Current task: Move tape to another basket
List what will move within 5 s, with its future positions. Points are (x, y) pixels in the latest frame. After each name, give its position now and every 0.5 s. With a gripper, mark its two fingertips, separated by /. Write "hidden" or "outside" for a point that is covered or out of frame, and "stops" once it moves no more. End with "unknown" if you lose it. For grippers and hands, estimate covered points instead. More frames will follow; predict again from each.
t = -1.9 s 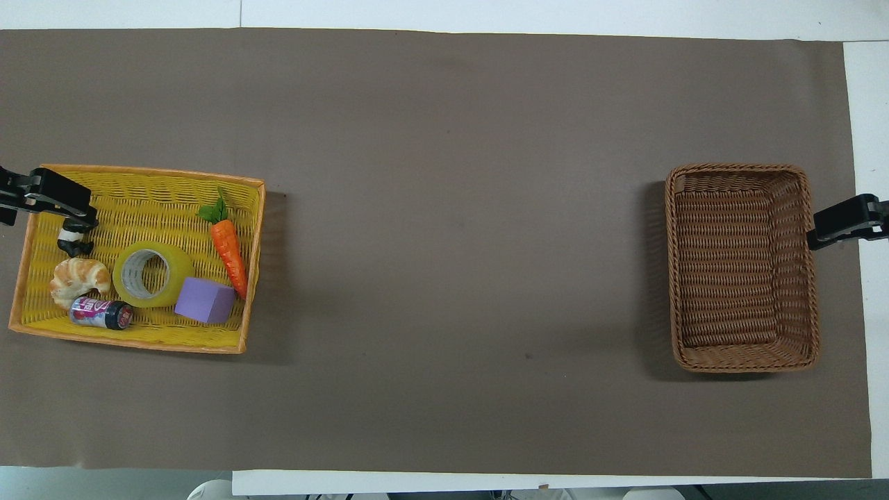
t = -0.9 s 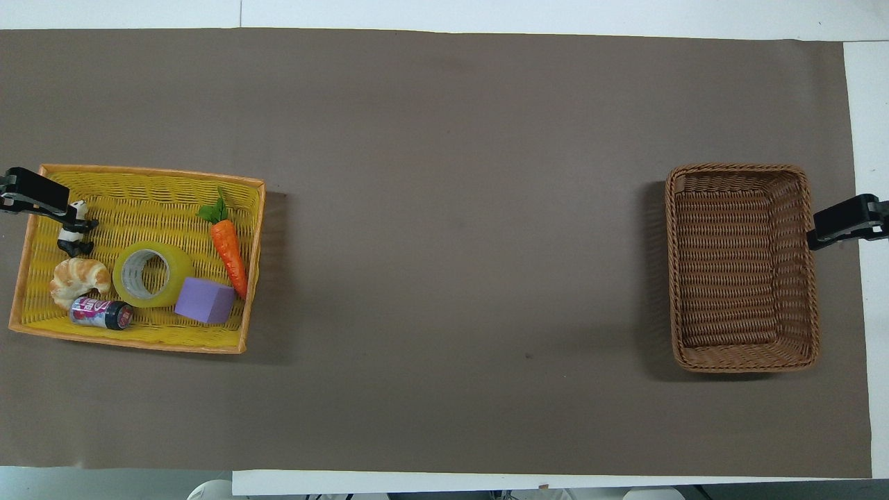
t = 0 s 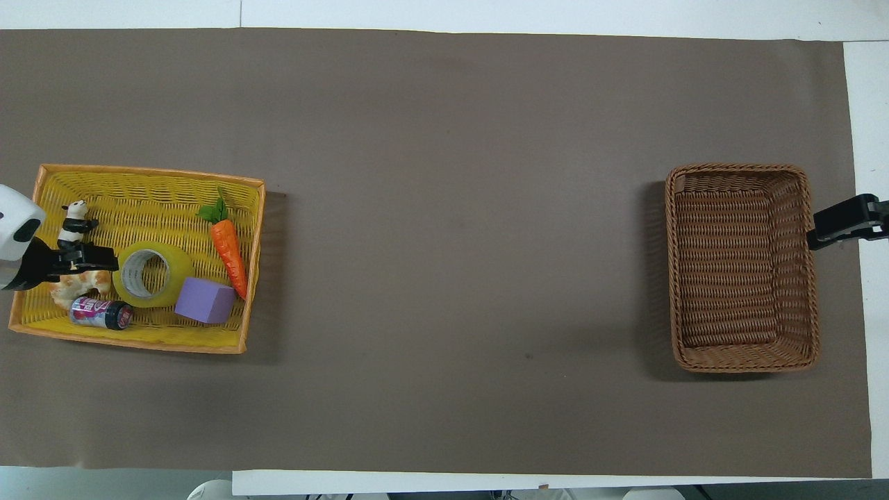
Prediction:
yellow tape roll: (153, 274) (153, 274) (153, 274) (153, 274) (154, 275) (170, 249) (256, 240) (348, 253) (378, 268) stops
left gripper: (118, 258)/(111, 267) (143, 266)/(135, 274) (148, 271)/(140, 278) (154, 278)/(145, 285) (150, 275)/(143, 282) (160, 242)/(154, 253) (244, 229)/(239, 243) (337, 243)/(331, 256) (369, 256)/(362, 270) stops
right gripper: (807, 237)/(811, 246) (807, 237)/(811, 246) (807, 237)/(811, 246) (807, 237)/(811, 246) (807, 237)/(811, 246) (807, 237)/(811, 246) (807, 237)/(811, 246) (797, 238)/(804, 246) (674, 228)/(712, 235) (502, 226)/(542, 242) (415, 245)/(453, 268)

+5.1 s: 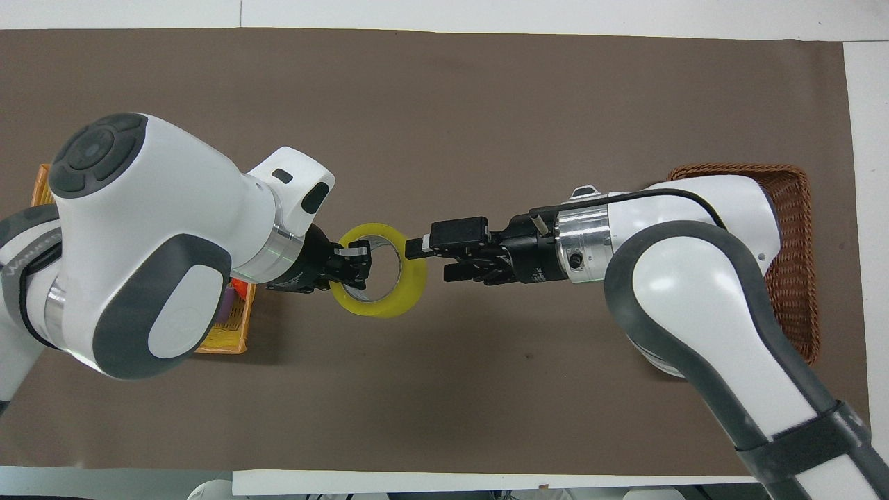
yellow tape roll: (378, 271) (378, 271) (375, 274) (374, 275) (381, 264) (387, 255) (508, 223) (698, 232) (739, 265) (730, 277) (733, 275)
left gripper: (369, 257)/(364, 272) (369, 257)/(364, 272) (367, 261)/(362, 275) (365, 261)/(360, 275) (370, 260)/(363, 277) (233, 228)/(166, 256) outside outside (18, 231)/(4, 235) (93, 219)/(85, 228) (82, 214)/(75, 223)
right gripper: (406, 249)/(443, 272) (378, 260)/(412, 280) (382, 262)/(400, 277) (385, 262)/(399, 276) (390, 259)/(403, 273) (392, 257)/(405, 272) (518, 226)/(532, 239) (716, 237)/(728, 242) (758, 269)/(768, 269) (747, 279)/(758, 279) (755, 278)/(767, 277)

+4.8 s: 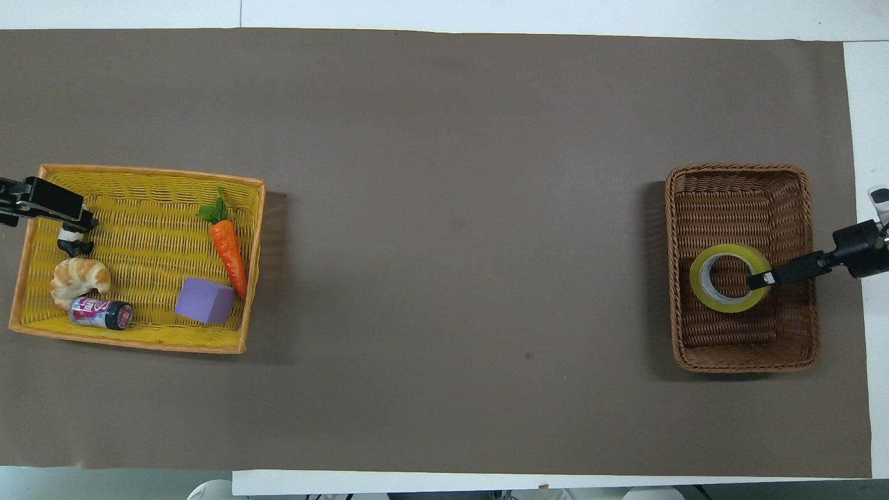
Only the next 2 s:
left gripper: (93, 217)/(87, 226) (69, 210)/(60, 219) (69, 211)/(60, 219) (61, 211)/(54, 219) (53, 212)/(46, 219)
right gripper: (746, 282)/(757, 281) (765, 273)/(778, 273) (800, 245)/(809, 251) (821, 227)/(827, 236) (826, 217)/(831, 227)

